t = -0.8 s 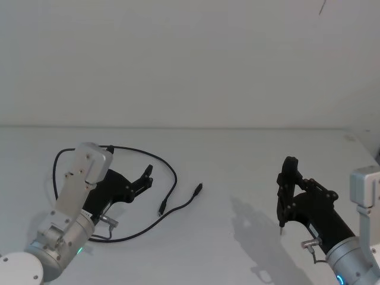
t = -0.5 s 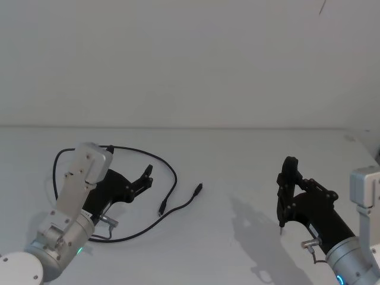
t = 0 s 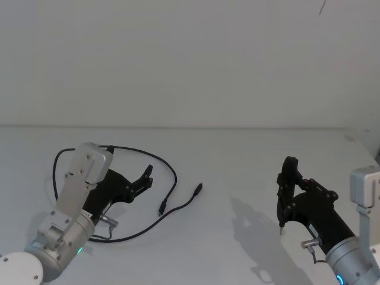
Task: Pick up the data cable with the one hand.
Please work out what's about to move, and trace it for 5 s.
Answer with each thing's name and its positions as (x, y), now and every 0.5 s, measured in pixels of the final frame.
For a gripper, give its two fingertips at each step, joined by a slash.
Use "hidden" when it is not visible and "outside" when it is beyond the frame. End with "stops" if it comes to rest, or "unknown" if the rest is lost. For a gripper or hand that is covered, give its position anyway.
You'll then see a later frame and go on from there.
black data cable: (122, 194) (122, 194) (122, 194) (122, 194) (122, 194) (122, 194) (122, 193) (125, 190) (129, 189) stops
black test pen: (286, 192) (286, 192) (286, 192) (286, 192) (286, 192) (286, 192) (286, 192) (286, 192) (285, 191) (276, 178) (250, 149)
left gripper: (111, 147)/(151, 166) (116, 144)/(154, 164) (140, 160)/(171, 186) (159, 180)/(185, 209) (164, 193)/(187, 217) (166, 200)/(181, 213) (170, 199)/(178, 205) (175, 192)/(179, 196) stops
right gripper: (285, 168)/(294, 165) (285, 168)/(294, 165) (285, 166)/(294, 163) (285, 165)/(294, 162) (285, 166)/(294, 163) (285, 167)/(294, 164) (285, 168)/(294, 165) (285, 168)/(294, 165) (285, 167)/(293, 164) (276, 155)/(285, 152) (252, 126)/(262, 123)

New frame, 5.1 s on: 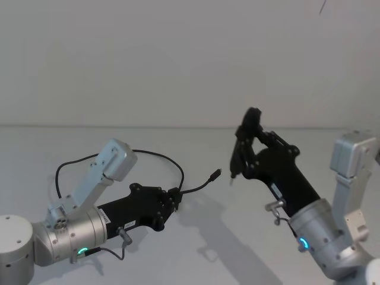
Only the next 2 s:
black test pen: (243, 143) (225, 129) (220, 126) (228, 125) (233, 125)
right gripper: (246, 121)/(255, 118) (227, 109)/(237, 106) (223, 106)/(232, 103) (230, 106)/(240, 103) (235, 105)/(245, 103)

